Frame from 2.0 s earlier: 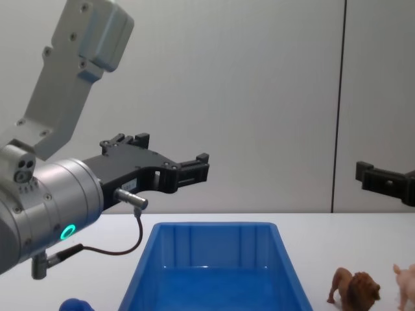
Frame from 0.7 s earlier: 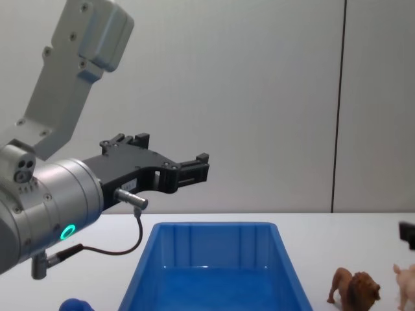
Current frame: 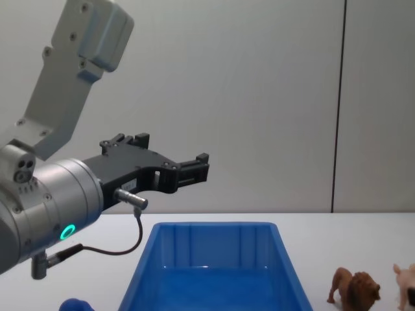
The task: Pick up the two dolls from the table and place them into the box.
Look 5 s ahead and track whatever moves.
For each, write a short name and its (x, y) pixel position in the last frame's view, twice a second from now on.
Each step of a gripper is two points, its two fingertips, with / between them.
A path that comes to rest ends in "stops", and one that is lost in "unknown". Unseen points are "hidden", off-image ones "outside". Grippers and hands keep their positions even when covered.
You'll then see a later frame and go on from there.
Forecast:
pink toy pig: (409, 286) (409, 286) (395, 259) (372, 214) (348, 169) (250, 257) (194, 298) (183, 302) stops
right gripper: (411, 296)/(414, 276) (406, 307)/(414, 289) (389, 283)/(403, 268) (364, 237)/(383, 225) (340, 191)/(363, 182) (264, 204)/(292, 192) (238, 208)/(275, 190) (273, 211)/(317, 191) (313, 242)/(358, 222) (331, 279)/(373, 260) (341, 292)/(373, 277)

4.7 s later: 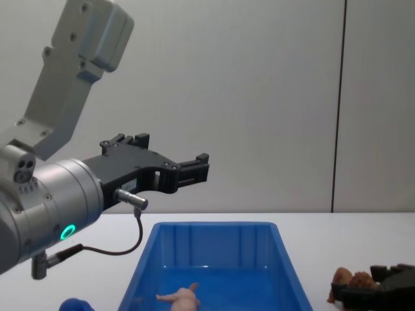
brown toy lion: (355, 292) (355, 289) (350, 244) (296, 187) (233, 305) (246, 310) stops
left gripper: (144, 139)/(204, 159) (144, 139)/(204, 159) (144, 139)/(204, 159) (144, 139)/(204, 159) (144, 139)/(204, 159) (144, 140)/(203, 160) (142, 140)/(201, 161) (109, 158)/(169, 180) (51, 206)/(115, 225) (31, 254)/(95, 272) (38, 287)/(99, 304)
right gripper: (335, 291)/(375, 273) (345, 292)/(372, 280) (339, 248)/(367, 236) (287, 190)/(315, 178) (231, 203)/(268, 187) (254, 206)/(300, 184) (308, 207)/(353, 184) (330, 208)/(375, 185) (337, 209)/(382, 185) stops

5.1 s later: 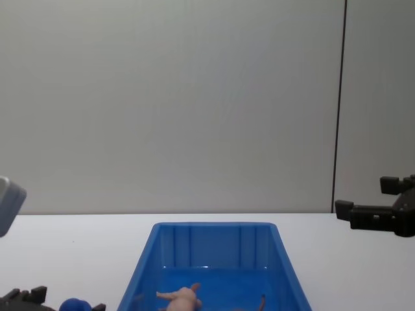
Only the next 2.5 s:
round blue toy: (77, 308) (78, 303) (80, 295) (114, 221) (182, 275) (185, 275)
left gripper: (40, 293)/(101, 310) (54, 296)/(103, 306) (66, 291)/(101, 299) (100, 219)/(134, 225) (171, 173)/(218, 195) (193, 164)/(246, 189)

